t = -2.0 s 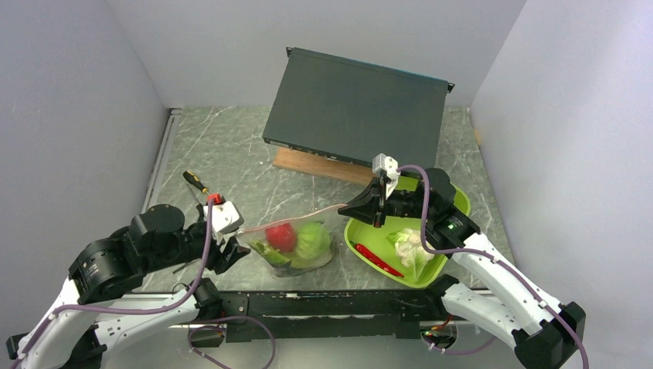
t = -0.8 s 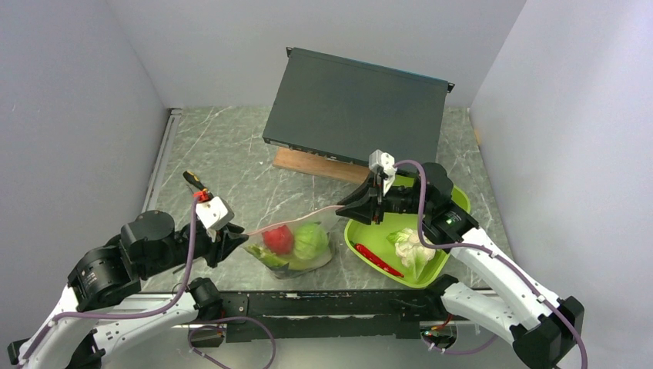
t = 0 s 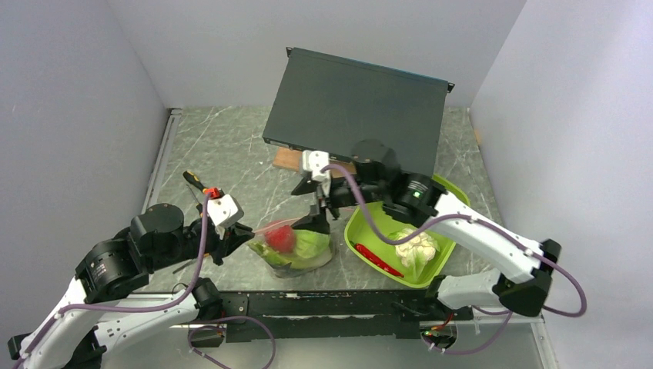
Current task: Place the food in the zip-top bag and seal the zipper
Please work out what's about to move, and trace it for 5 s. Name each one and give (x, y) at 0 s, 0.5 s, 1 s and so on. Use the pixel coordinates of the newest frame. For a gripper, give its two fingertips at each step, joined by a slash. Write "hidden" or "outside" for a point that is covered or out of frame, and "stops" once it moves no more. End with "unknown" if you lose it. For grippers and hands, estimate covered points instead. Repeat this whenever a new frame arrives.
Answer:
robot's left gripper: (253, 232)/(254, 233) (247, 223)/(256, 237) (247, 222)/(260, 244) (259, 224)/(261, 229) (262, 229)/(262, 229) (263, 231)/(263, 231) (259, 230)/(259, 230) (252, 227)/(252, 227) (250, 226)/(250, 226) (246, 227)/(246, 228) (270, 194)/(284, 222)
robot's right gripper: (291, 226)/(291, 195) (277, 224)/(277, 223) (291, 221)/(291, 221) (291, 225)/(291, 221) (269, 239)/(265, 218) (257, 234)/(255, 224) (256, 228)/(256, 227) (277, 221)/(277, 219) (297, 223)/(297, 212) (308, 217)/(308, 217) (307, 223)/(307, 223)

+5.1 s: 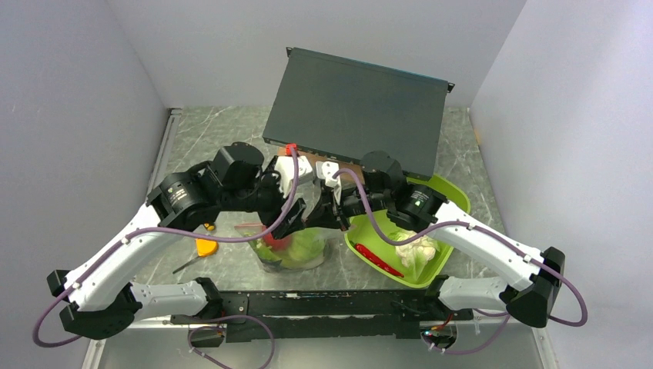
clear zip-top bag of vegetables: (287, 244) (287, 244) (287, 243) (287, 242) (291, 238) (296, 234) (300, 232) stops
robot's left gripper: (291, 198)/(304, 226) (276, 205)/(286, 229) (279, 208)/(287, 226) (280, 213)/(284, 222) (276, 214)/(276, 214) (268, 214)/(268, 214) (258, 216)/(258, 216) (249, 209)/(261, 230) (249, 216)/(261, 239) (252, 208)/(263, 227) (263, 217)/(267, 224)
robot's right gripper: (304, 224)/(304, 223) (303, 225)/(303, 225) (303, 225)/(303, 224) (302, 225)/(302, 224) (304, 217)/(304, 217) (314, 210)/(314, 210) (318, 208)/(319, 207) (319, 212)/(319, 212) stops

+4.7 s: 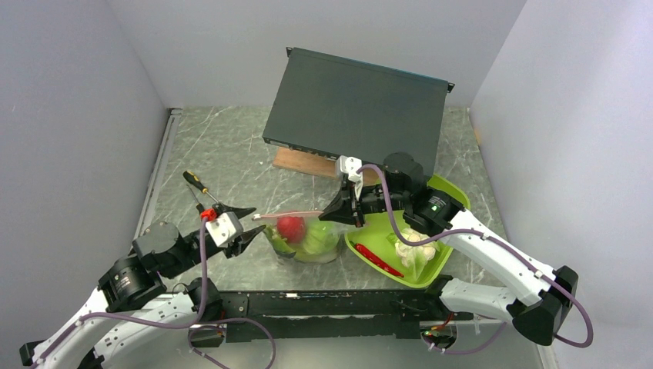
robot's left gripper: (256, 210)/(265, 225) (265, 221)/(265, 221) (268, 224)/(268, 224) (269, 226)/(269, 226) (268, 226)/(268, 226) (264, 227)/(264, 227) (263, 226)/(263, 226) (251, 206)/(268, 239) (281, 195)/(292, 231) (283, 209)/(289, 230) (284, 216)/(285, 221)
robot's right gripper: (319, 216)/(319, 216) (321, 218)/(321, 216) (284, 240)/(283, 211) (265, 232)/(264, 219) (260, 227)/(260, 226) (278, 223)/(278, 222) (297, 227)/(298, 213) (303, 221)/(303, 220) stops

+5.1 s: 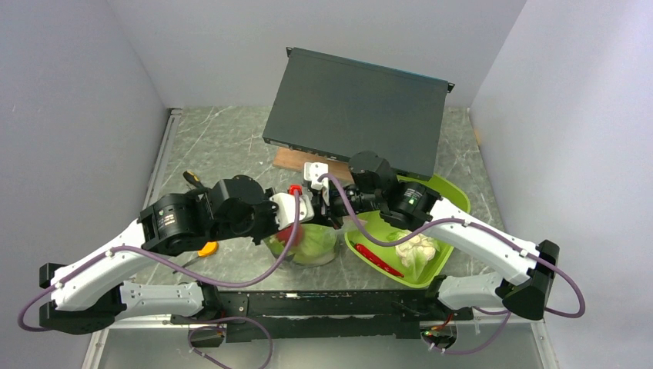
clear zip-top bag of vegetables: (303, 241) (303, 243) (305, 239) (304, 237) (298, 204) (293, 187) (286, 212) (283, 224) stops
robot's left gripper: (286, 219)/(286, 219) (281, 223)/(281, 223) (268, 225)/(268, 225) (241, 203)/(260, 238) (175, 187)/(206, 205) (178, 194)/(207, 207) (163, 204)/(188, 211) (162, 205)/(186, 211) (163, 205)/(186, 211) (148, 195)/(172, 203) (134, 190)/(158, 197)
robot's right gripper: (299, 220)/(299, 220) (305, 221)/(306, 221) (311, 218)/(311, 218) (308, 216)/(308, 216) (299, 183)/(299, 182) (283, 174)/(283, 174) (258, 213)/(259, 212) (252, 249)/(260, 238) (246, 244)/(266, 215) (317, 169)/(355, 148) (385, 135)/(432, 131)

